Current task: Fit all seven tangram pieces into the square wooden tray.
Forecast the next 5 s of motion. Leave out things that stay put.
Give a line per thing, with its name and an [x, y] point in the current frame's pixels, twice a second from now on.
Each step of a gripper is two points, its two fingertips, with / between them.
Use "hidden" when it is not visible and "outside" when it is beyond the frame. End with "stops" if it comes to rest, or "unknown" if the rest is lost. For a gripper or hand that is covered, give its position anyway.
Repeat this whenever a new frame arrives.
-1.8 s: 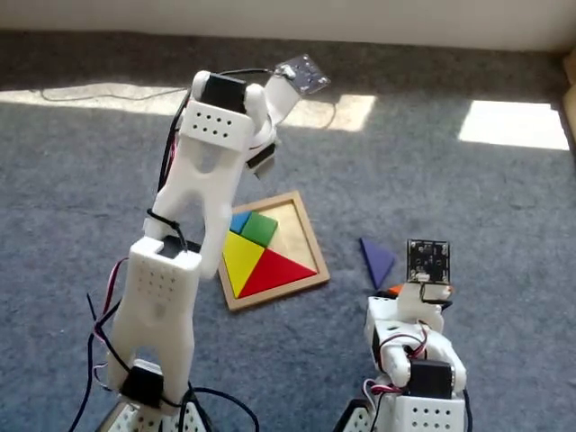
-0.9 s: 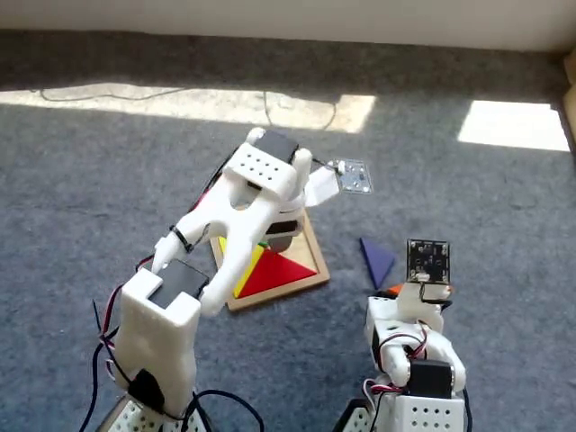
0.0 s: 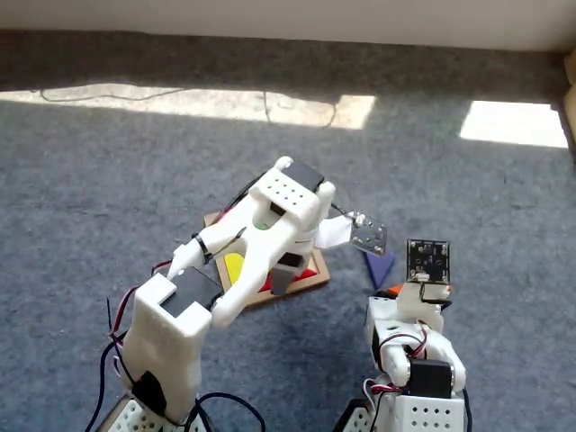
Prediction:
small tan wooden triangle: [281, 280] [283, 276] [284, 274] hidden [291, 274] [291, 274] hidden hidden hidden hidden [286, 278]
left gripper: [272, 270]/[292, 275] [281, 263]/[302, 265] [281, 267]/[303, 262] [277, 280]/[298, 269] [275, 272]/[297, 260] [275, 274]/[296, 263] [277, 270]/[298, 258] [277, 266]/[298, 255] [274, 270]/[296, 259] [278, 280]/[299, 269] [288, 287]/[308, 274]

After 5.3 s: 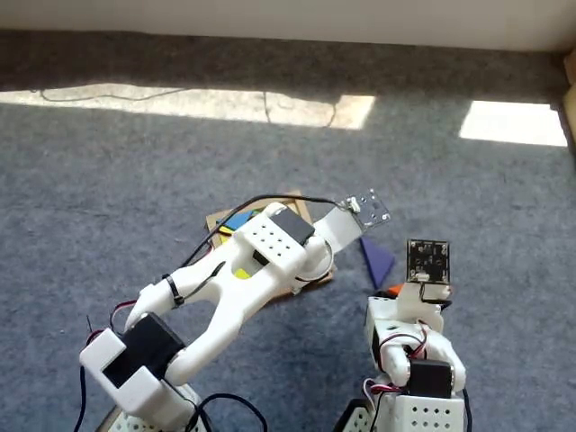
small tan wooden triangle: hidden [290, 272] [292, 258] [292, 247] [287, 244] [284, 244] [281, 245] [278, 245] hidden hidden hidden
left gripper: [295, 292]/[314, 277] [290, 277]/[310, 274] [291, 264]/[310, 259] [292, 252]/[310, 246] [293, 249]/[310, 241] [294, 248]/[309, 239] [295, 246]/[308, 237] [295, 244]/[307, 235] [284, 253]/[295, 245] [274, 262]/[283, 255] [266, 268]/[274, 262]

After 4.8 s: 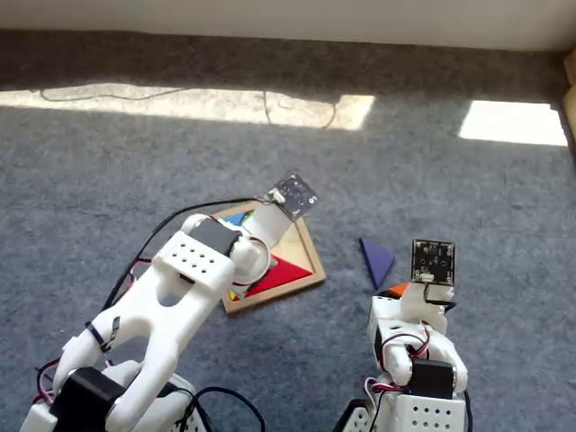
left gripper: [267, 267]/[275, 261] [265, 270]/[273, 264] [285, 270]/[294, 265] [275, 268]/[289, 253] [264, 267]/[283, 241] [235, 254]/[259, 229] [250, 265]/[278, 236] [266, 272]/[293, 246] [277, 273]/[297, 253] [287, 273]/[301, 260] [294, 269]/[303, 259]

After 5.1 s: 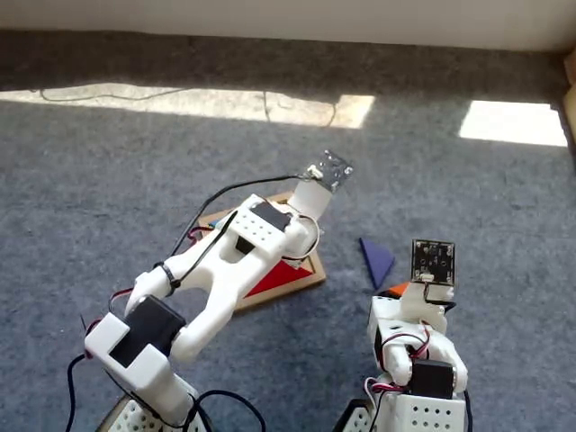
left gripper: [294, 267]/[303, 258] [285, 257]/[295, 250] [282, 250]/[292, 244] [277, 253]/[288, 246] [272, 243]/[288, 229] [193, 259]/[208, 250] [169, 280]/[185, 274] [166, 288]/[182, 283] stops
right gripper: [383, 294]/[396, 296] [383, 294]/[396, 296] [383, 294]/[396, 296] [383, 294]/[396, 296] [383, 294]/[396, 296] [383, 294]/[396, 296] [389, 281]/[402, 282] [359, 267]/[371, 264] [320, 260]/[331, 252] [293, 256]/[303, 244] [277, 253]/[288, 238]

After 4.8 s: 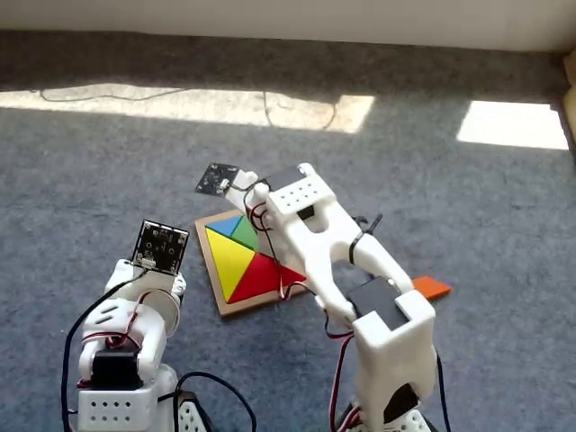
small tan wooden triangle: hidden hidden hidden hidden [280, 244] [279, 244] [277, 244] [275, 245] [271, 247] [271, 248] [266, 247]
large yellow triangle: [229, 260] [229, 260] [229, 260] [229, 260] [229, 260] [229, 260] [229, 260] [229, 260] [225, 263] [225, 263] [218, 263]
green square: [250, 232] [250, 232] [250, 232] [250, 232] [250, 232] [250, 232] [250, 232] [250, 232] [246, 236] [246, 236] [237, 234]
small blue triangle: [226, 226] [226, 226] [226, 226] [226, 226] [226, 226] [226, 226] [226, 226] [226, 226] [221, 229] hidden [213, 229]
right gripper: [280, 253]/[290, 239] [274, 254]/[284, 238] [271, 255]/[281, 237] [275, 253]/[286, 235] [281, 251]/[291, 232] [283, 252]/[292, 233] [282, 255]/[290, 235] [280, 257]/[288, 237] [275, 257]/[282, 238] [277, 260]/[282, 239] [265, 252]/[275, 237]

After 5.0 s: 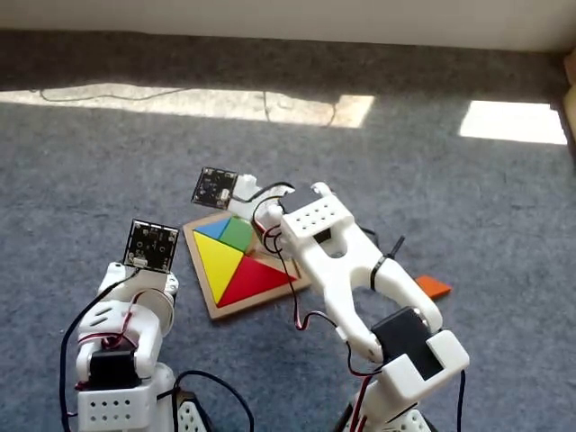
small tan wooden triangle: [266, 247] [253, 229] [240, 211] [229, 197] hidden hidden hidden hidden hidden hidden hidden
square wooden tray: [246, 257] [243, 256] [241, 255] [239, 255] [239, 255] [239, 255] [239, 255] [239, 255] [243, 268] [246, 279] [250, 290]
large yellow triangle: [218, 263] [216, 262] [215, 262] [213, 262] [213, 262] [213, 262] [213, 262] [213, 262] [215, 271] [218, 278] [221, 284]
large red triangle: [253, 280] [252, 279] [250, 278] [249, 277] [249, 277] [249, 277] [249, 277] [249, 277] [249, 292] [246, 305] [243, 316]
green square: [237, 234] [234, 233] [232, 233] [230, 232] [230, 232] [230, 232] [230, 232] [230, 232] [238, 244] [246, 256] [253, 267]
small blue triangle: [213, 229] [211, 229] [209, 229] [207, 229] [207, 229] [207, 229] [207, 229] [207, 229] [216, 236] [225, 243] [235, 250]
left gripper: [157, 289]/[174, 284] [157, 289]/[174, 284] [157, 289]/[174, 284] [156, 289]/[172, 284] [150, 288]/[166, 283] [144, 287]/[160, 281] [139, 286]/[155, 280] stops
right gripper: [265, 252]/[275, 237] [261, 246]/[272, 233] [258, 240]/[269, 230] [255, 235]/[266, 226] [251, 230]/[262, 222] [247, 225]/[258, 218] [240, 221]/[252, 215] [232, 223]/[243, 215] [240, 226]/[251, 218] [262, 232]/[274, 225] [287, 239]/[300, 233]

